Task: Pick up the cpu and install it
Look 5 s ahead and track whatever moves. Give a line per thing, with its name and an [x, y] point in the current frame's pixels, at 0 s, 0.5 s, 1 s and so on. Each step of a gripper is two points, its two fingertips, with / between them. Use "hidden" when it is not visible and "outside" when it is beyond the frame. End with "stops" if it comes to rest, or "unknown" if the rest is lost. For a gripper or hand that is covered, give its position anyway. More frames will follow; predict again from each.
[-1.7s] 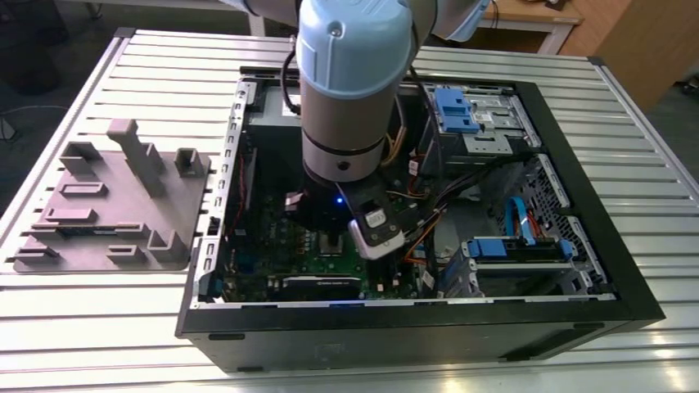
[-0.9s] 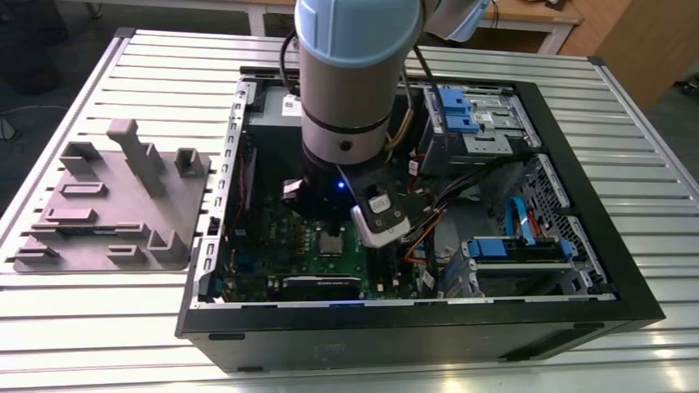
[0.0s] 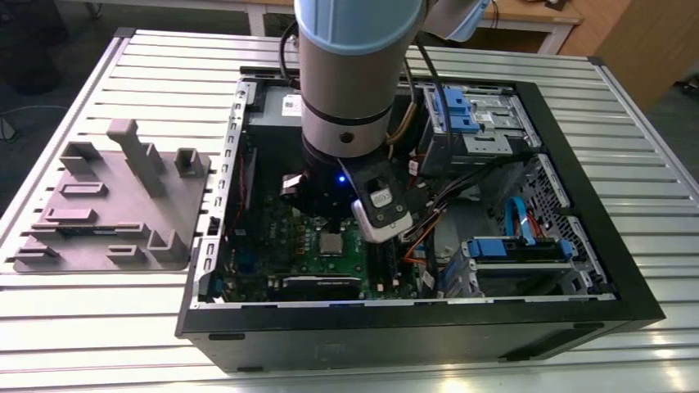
gripper: [340, 232]/[340, 232] [342, 232]/[342, 232] [343, 232]/[342, 232] [343, 232]/[343, 232] [345, 231]/[345, 231] [348, 229]/[348, 229] [354, 228]/[353, 228] stops

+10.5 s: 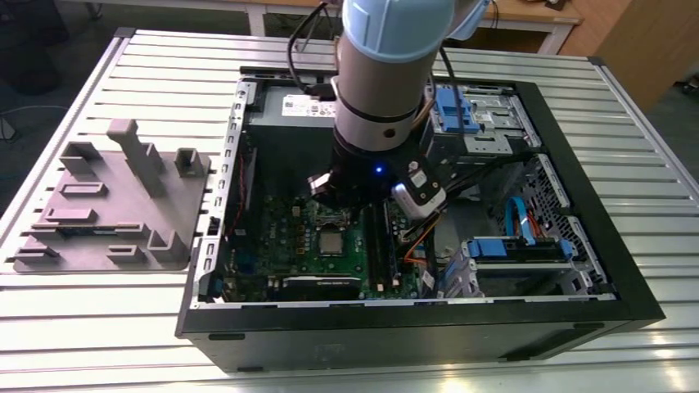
gripper: [358, 219]/[358, 219] [360, 217]/[359, 217] [363, 216]/[363, 216] [365, 215]/[365, 215] [365, 212]/[365, 212] [365, 211]/[364, 211] [364, 211]/[364, 211] [364, 211]/[364, 211] [363, 209]/[363, 209] stops

